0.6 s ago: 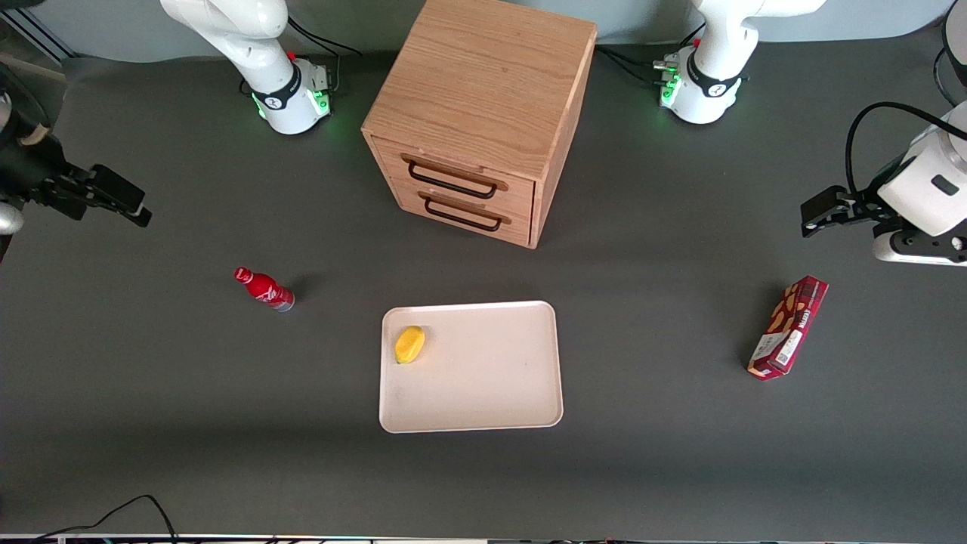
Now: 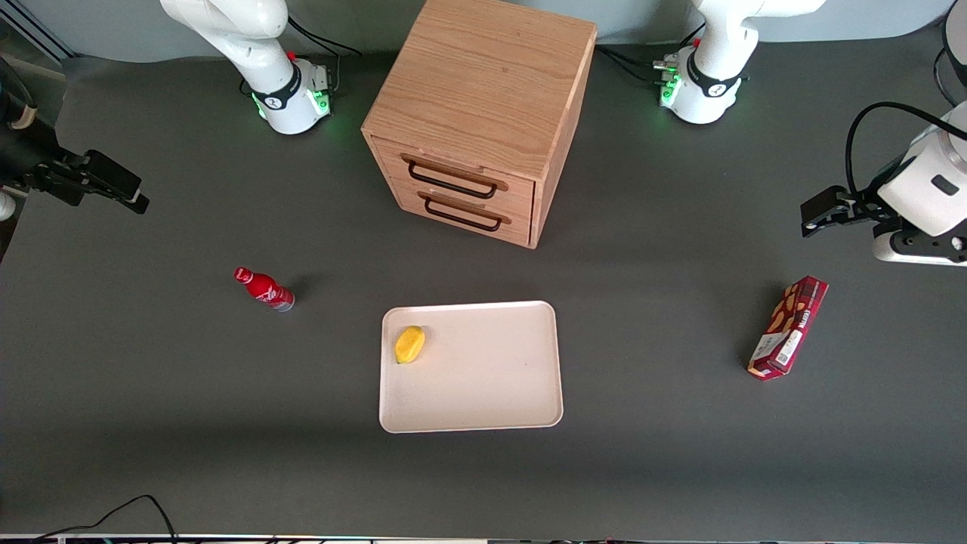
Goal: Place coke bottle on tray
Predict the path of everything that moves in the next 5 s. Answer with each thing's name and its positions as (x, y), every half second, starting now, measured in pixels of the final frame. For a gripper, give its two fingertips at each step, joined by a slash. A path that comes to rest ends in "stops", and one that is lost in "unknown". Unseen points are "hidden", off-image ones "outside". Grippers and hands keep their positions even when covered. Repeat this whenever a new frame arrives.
red coke bottle: (267, 290) (267, 290) (267, 290) (266, 293) (265, 295) (278, 308) (315, 342) (353, 375) (387, 389) (399, 391) (404, 391)
left gripper: (141, 183)/(145, 209) (192, 227)/(195, 248) (235, 265)/(236, 281) (241, 267)/(240, 284) (247, 269)/(244, 286) (264, 281)/(259, 299) (302, 309)/(294, 332) (341, 339)/(331, 363) (378, 368)/(372, 381) (383, 368)/(377, 382) (318, 336)/(314, 355)

